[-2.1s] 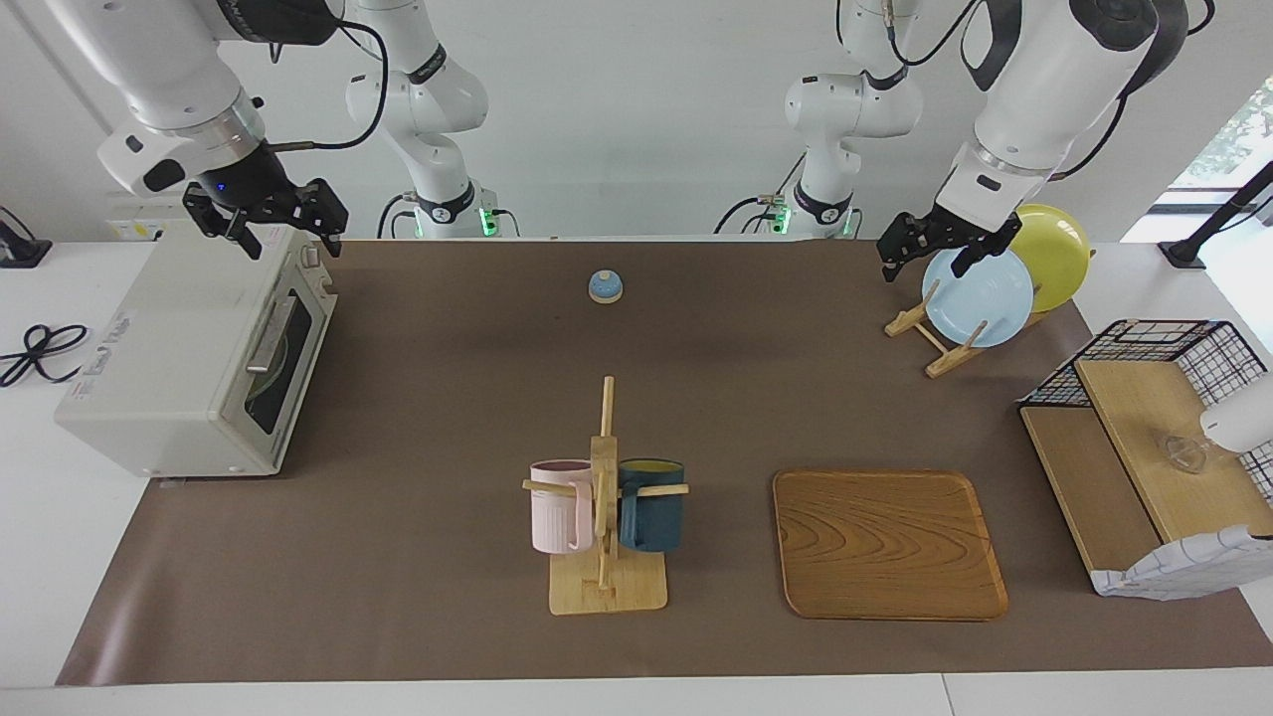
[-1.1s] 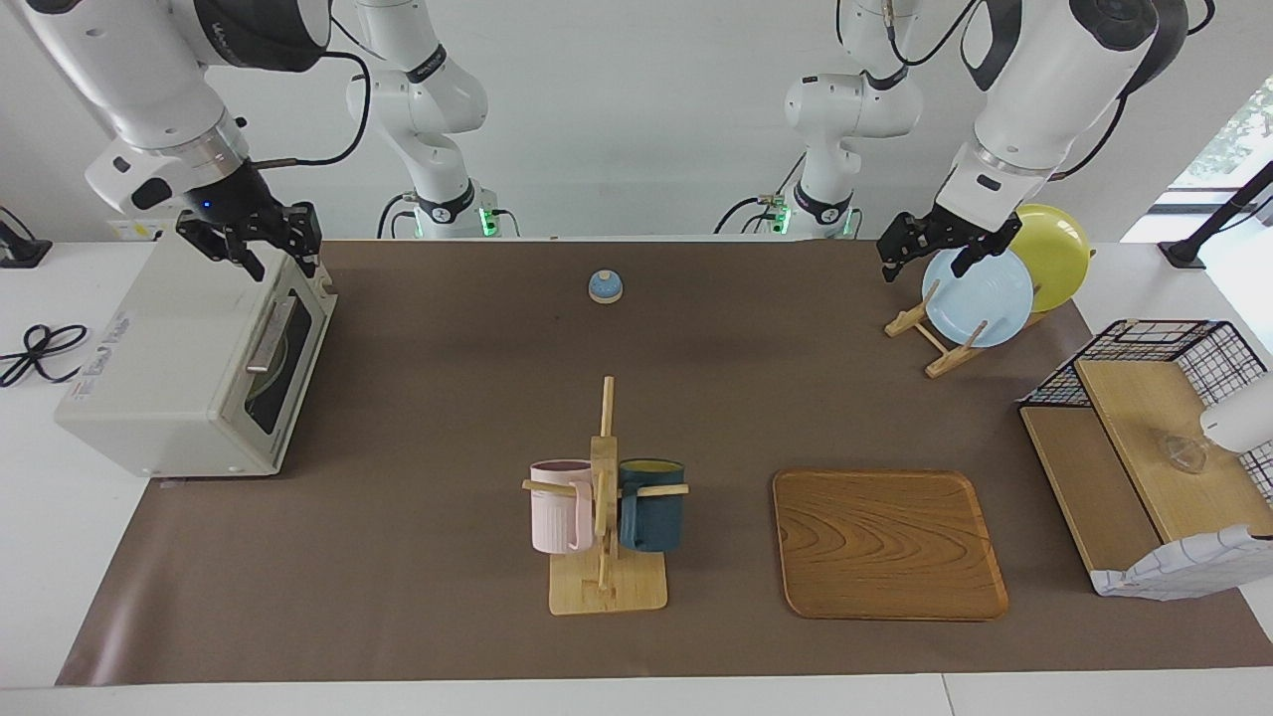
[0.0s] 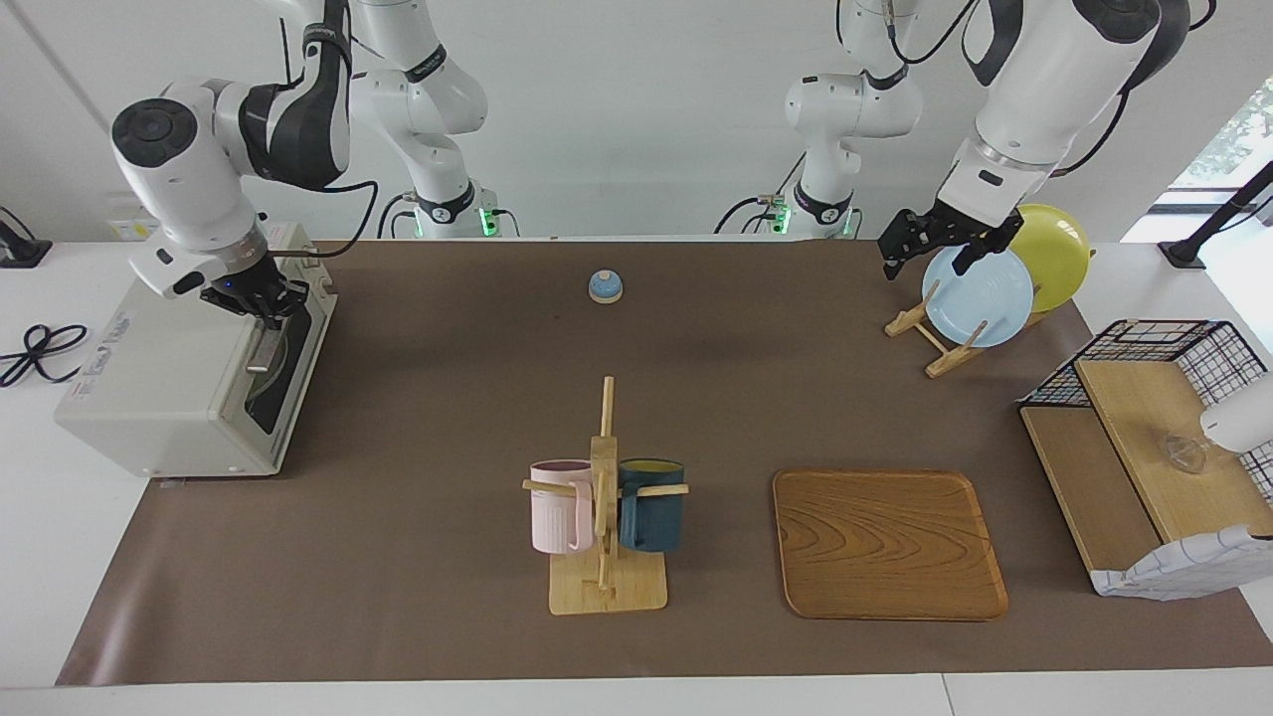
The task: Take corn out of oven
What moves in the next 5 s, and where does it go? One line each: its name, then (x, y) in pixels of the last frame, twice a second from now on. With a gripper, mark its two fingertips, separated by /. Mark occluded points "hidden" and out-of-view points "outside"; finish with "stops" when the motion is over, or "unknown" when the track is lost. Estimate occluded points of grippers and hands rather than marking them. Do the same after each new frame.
toaster oven door: (286, 362) (288, 363) (294, 366) (315, 370) (328, 379) (341, 388) stops
green plate: hidden hidden (247, 364) (255, 362) (266, 364) (276, 365) (280, 366) (281, 367) (283, 368) (296, 371) (427, 360)
yellow corn cob: hidden hidden (249, 360) (257, 356) (273, 357) (288, 358) (294, 358) (295, 359) (297, 360) (310, 363) (403, 358)
robot's right gripper: (273, 324)/(274, 324) (277, 330)/(278, 330) (303, 336)/(303, 336) (357, 358)/(357, 358) (392, 394)/(393, 394) (408, 409)/(408, 409) (399, 390)/(415, 391) (345, 365)/(378, 371) (330, 363)/(352, 367) (350, 366)/(352, 366) (484, 349)/(485, 350)

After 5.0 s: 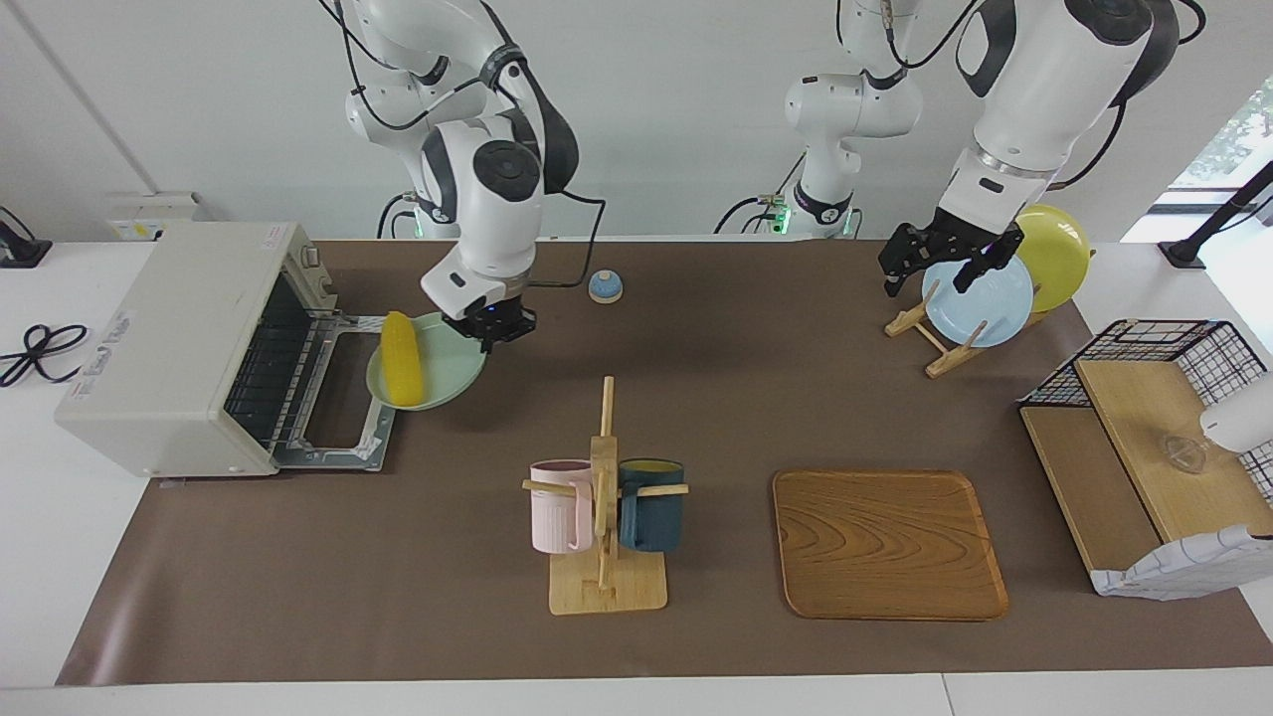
toaster oven door: (346, 392) (346, 392) (346, 392) (346, 392) (346, 392) (346, 392) (346, 392) (341, 388) (321, 373) (295, 365) (287, 362)
green plate: (426, 360) (553, 353) (598, 365) stops
yellow corn cob: (402, 358) (531, 349) (584, 361) (602, 361) (614, 360) (617, 360) (617, 360) (621, 360) (621, 360) (622, 362) (664, 371)
robot's left gripper: (898, 290)/(962, 285) (903, 291)/(967, 286) (922, 294)/(985, 288) (921, 295)/(985, 289) (895, 296)/(959, 293) (771, 314)/(834, 315) (646, 357)/(701, 353) (598, 372)/(649, 367) (596, 382)/(644, 372) (608, 383)/(635, 377) (645, 395)/(674, 387)
robot's right gripper: (483, 350)/(484, 350) (610, 346)/(611, 346) (655, 362)/(656, 362) (629, 364)/(651, 368) (522, 362)/(523, 363) (437, 387)/(437, 387) (413, 393)/(413, 393) (403, 393)/(403, 393) (370, 360)/(371, 360) (282, 327)/(283, 327) (268, 285)/(269, 285)

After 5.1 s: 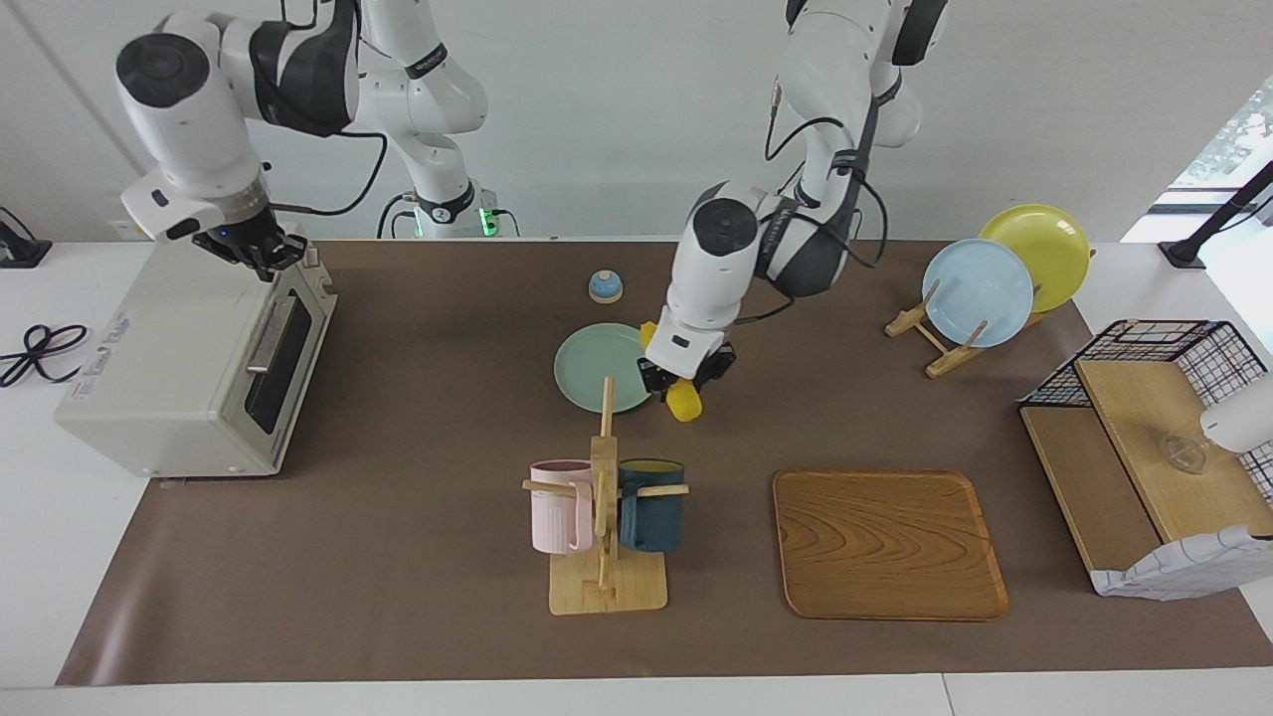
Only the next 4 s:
yellow corn cob: (670, 372) (803, 440) (847, 514) (862, 538) (860, 544) (851, 549) stops
robot's left gripper: (663, 400)/(693, 393) (804, 469)/(837, 464) (848, 549)/(881, 545) (859, 567)/(891, 563) (859, 573)/(892, 571) (850, 567)/(909, 563) (886, 459)/(951, 454) (900, 305)/(966, 299) (882, 254)/(945, 246)
robot's right gripper: (267, 274)/(267, 274) (271, 234)/(310, 235) (261, 248)/(338, 246) (265, 254)/(341, 252) (292, 247)/(367, 245) (289, 238)/(362, 237) stops

